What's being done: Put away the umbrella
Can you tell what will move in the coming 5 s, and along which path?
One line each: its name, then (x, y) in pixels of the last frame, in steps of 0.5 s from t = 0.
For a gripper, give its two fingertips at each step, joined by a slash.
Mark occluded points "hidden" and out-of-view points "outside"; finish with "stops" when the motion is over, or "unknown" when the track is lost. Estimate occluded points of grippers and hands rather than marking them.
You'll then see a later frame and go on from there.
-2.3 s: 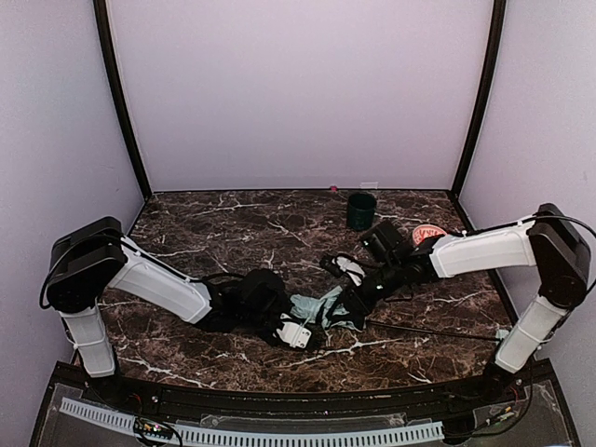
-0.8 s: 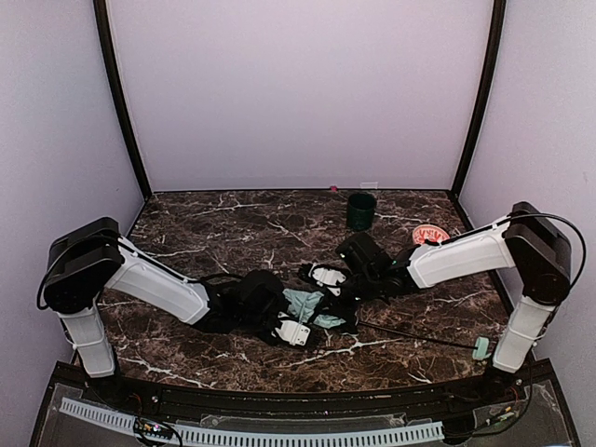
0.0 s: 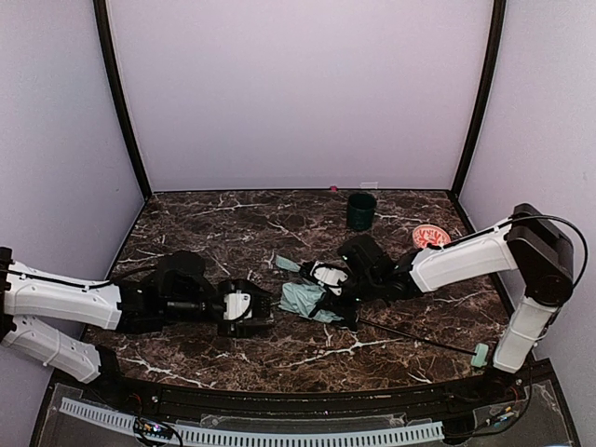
mint green folding umbrella: (332, 308) (331, 320) (329, 327) (328, 327) (328, 328) (328, 328) (327, 328) (327, 326) (326, 326) (324, 332) (322, 345)
robot's left gripper: (272, 293)/(273, 324) (267, 250)/(277, 265) (288, 248)/(300, 261) (299, 268)/(314, 290) (296, 263)/(308, 281) (303, 276)/(309, 286) (300, 272)/(300, 273) (299, 247)/(299, 248) (284, 270)/(300, 277) (294, 262)/(309, 281) (281, 281)/(291, 300)
robot's right gripper: (320, 304)/(323, 297) (319, 318)/(321, 310) (316, 327)/(317, 319) (316, 328)/(316, 319) (315, 328)/(316, 320) (315, 328)/(315, 320) (314, 328)/(315, 320) (314, 325)/(315, 317) (313, 325)/(314, 317) (311, 333)/(311, 325) (312, 348)/(310, 339)

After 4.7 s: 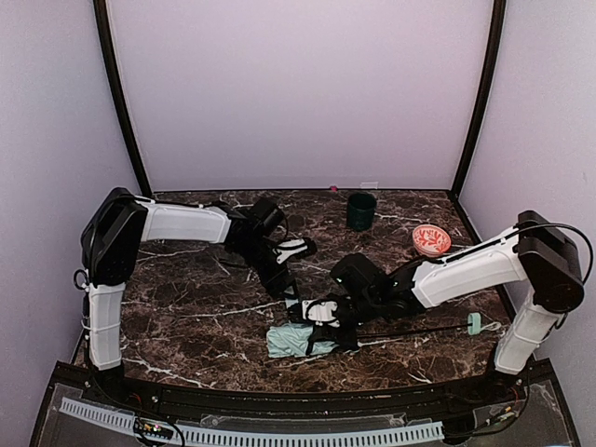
mint green folding umbrella: (324, 338) (322, 346) (320, 346) (320, 339) (318, 323) (319, 316) (323, 314) (329, 313) (333, 314) stops
robot's left gripper: (287, 277)/(297, 297) (278, 283)/(287, 300) (280, 288)/(289, 306) (279, 300)/(281, 302) (279, 286)/(279, 286) (287, 291)/(287, 291) (291, 319)/(291, 320) (300, 331)/(300, 331) (302, 333)/(302, 334) (299, 337)/(299, 337) (298, 338)/(298, 339)
robot's right gripper: (311, 340)/(311, 332) (312, 348)/(310, 340) (309, 348)/(308, 340) (309, 348)/(308, 340) (307, 341)/(306, 333) (305, 316)/(306, 311) (312, 309)/(314, 307) (318, 304)/(325, 302) (327, 283)/(337, 273) (312, 295)/(325, 282) (302, 319)/(315, 303)

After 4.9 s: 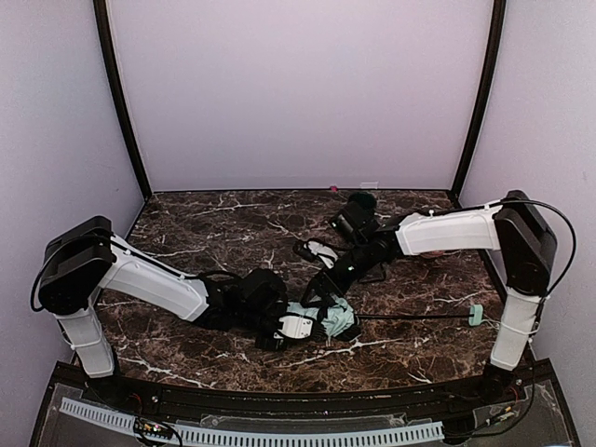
mint green folding umbrella: (332, 317) (332, 322) (342, 314) (345, 270) (344, 276) (343, 287) (342, 294) (341, 296) (339, 297) (343, 280) (352, 252)
robot's left gripper: (298, 338)/(298, 339) (297, 338)/(297, 338) (272, 313)/(274, 341) (288, 276)/(297, 303) (310, 293)/(310, 295) (296, 302)/(296, 303) (301, 307)/(301, 307) (301, 308)/(301, 308) (297, 312)/(297, 312) (323, 275)/(323, 276) (326, 280)/(326, 280)
robot's right gripper: (303, 305)/(316, 290) (302, 316)/(305, 312) (317, 309)/(320, 304) (321, 257)/(325, 251) (319, 262)/(322, 256) (316, 288)/(321, 283) (312, 285)/(330, 268) (320, 300)/(340, 271) (332, 301)/(337, 294) (323, 305)/(327, 298) (340, 254)/(343, 251)

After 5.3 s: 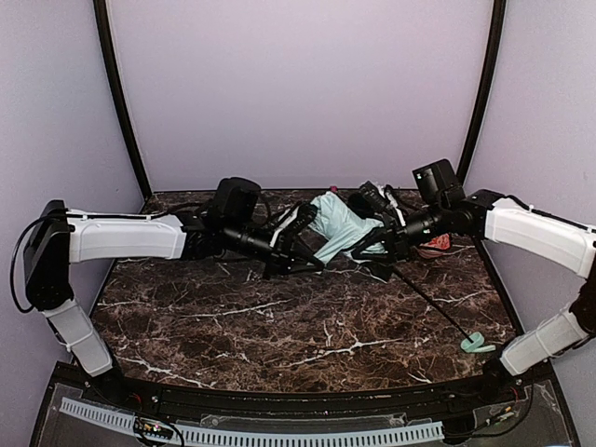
mint green folding umbrella: (362, 239) (341, 264) (328, 280) (324, 304) (329, 298) (333, 283) (330, 246) (326, 189) (316, 188) (312, 188) (311, 189)
robot's left gripper: (321, 265)/(321, 266) (315, 263)/(314, 264) (311, 268)/(310, 268) (307, 261)/(306, 269) (270, 205)/(279, 233) (268, 253)/(271, 286) (270, 263)/(275, 293) (266, 168)/(284, 200) (304, 154)/(306, 184) (316, 158)/(310, 194) (325, 176)/(324, 188)
robot's right gripper: (352, 254)/(352, 248) (342, 280)/(339, 271) (331, 296)/(325, 286) (327, 324)/(320, 314) (327, 311)/(323, 301) (325, 307)/(326, 300) (319, 310)/(321, 305) (314, 199)/(317, 191) (303, 206)/(303, 196) stops

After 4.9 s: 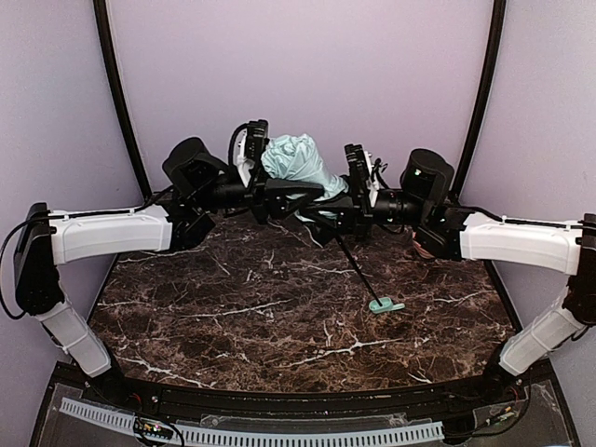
mint green folding umbrella: (311, 189) (312, 187) (292, 136) (242, 86) (252, 185) (273, 245) (296, 244) (300, 258) (302, 261) (322, 255) (328, 262)
robot's left gripper: (325, 175)/(323, 191) (323, 168)/(322, 180) (302, 113)/(308, 122) (249, 70)/(258, 75) (266, 246)/(272, 248) (275, 241)/(280, 244) (308, 243)/(309, 251) (314, 257)/(313, 265) (315, 252)/(315, 271) (281, 224)/(297, 261) (284, 238)/(296, 273)
robot's right gripper: (300, 210)/(300, 199) (317, 244)/(318, 200) (348, 233)/(362, 192) (344, 239)/(357, 201) (345, 251)/(356, 214) (346, 247)/(360, 211) (336, 248)/(341, 216) (307, 246)/(308, 237) (306, 245)/(306, 241) (330, 230)/(332, 229) (330, 244)/(330, 241)

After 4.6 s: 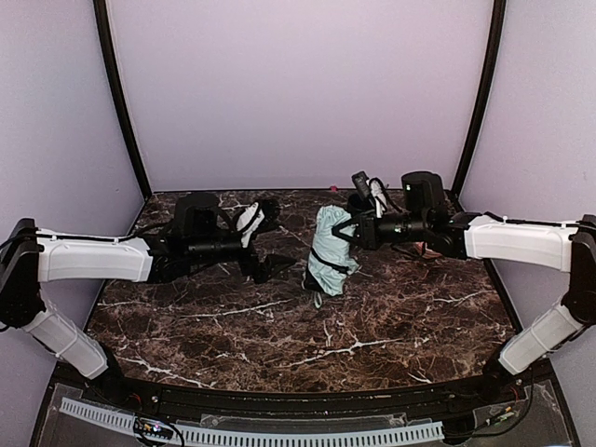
mint green folding umbrella: (330, 252) (328, 265) (333, 266) (325, 261) (317, 256) (311, 250) (285, 211) (292, 191) (290, 187) (293, 197) (316, 222)
robot's left gripper: (279, 226)/(296, 262) (292, 250)/(295, 288) (313, 264)/(305, 307) (308, 249)/(306, 298) (320, 260)/(315, 293) (319, 268)/(317, 283) (277, 217)/(285, 230) (266, 190)/(274, 199) (262, 189)/(270, 197) (262, 192)/(277, 208) (285, 244)/(298, 289)
robot's right gripper: (333, 231)/(336, 230) (333, 246)/(332, 242) (353, 252)/(349, 246) (344, 254)/(342, 246) (336, 246)/(334, 238) (336, 253)/(332, 235) (348, 230)/(359, 191) (314, 183)/(329, 178) (303, 176)/(312, 177) (308, 178)/(311, 178) (336, 199)/(339, 197)

